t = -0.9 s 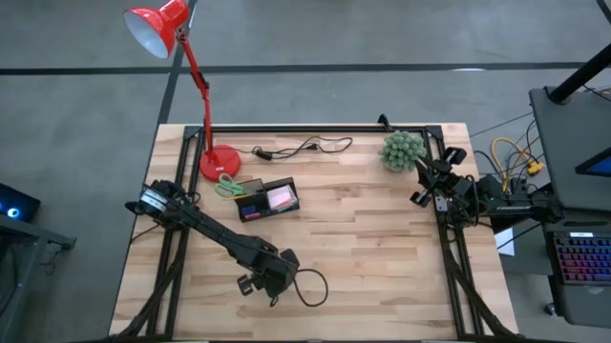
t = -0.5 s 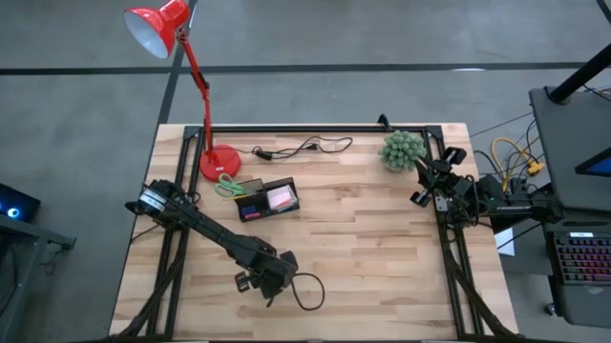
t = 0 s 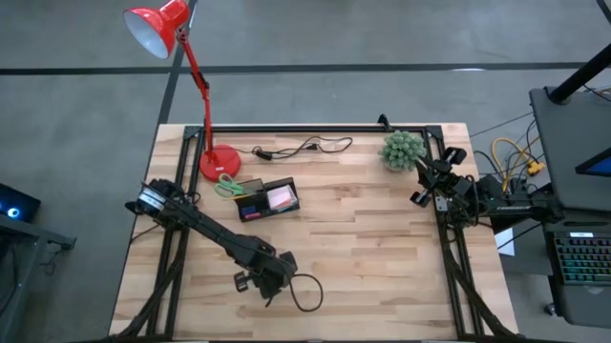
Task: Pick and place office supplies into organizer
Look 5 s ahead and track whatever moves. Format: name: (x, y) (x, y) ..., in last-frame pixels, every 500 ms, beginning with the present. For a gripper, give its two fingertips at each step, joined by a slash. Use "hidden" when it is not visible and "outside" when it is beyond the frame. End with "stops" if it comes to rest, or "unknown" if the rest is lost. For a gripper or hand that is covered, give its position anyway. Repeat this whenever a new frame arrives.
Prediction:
robot's left gripper: (276, 280)/(273, 281) (278, 280)/(276, 281) (282, 269)/(281, 270) (274, 247)/(272, 248) (267, 218)/(266, 219) (262, 208)/(261, 209) (267, 205)/(262, 212) (299, 208)/(298, 211) (279, 187)/(279, 188) (243, 183)/(243, 183) (236, 182)/(236, 182)

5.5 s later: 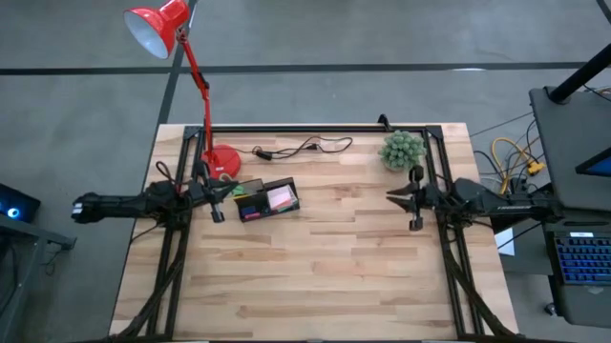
robot's left gripper: (238, 183)/(238, 183) (240, 190)/(240, 191) (240, 198)/(240, 199) stops

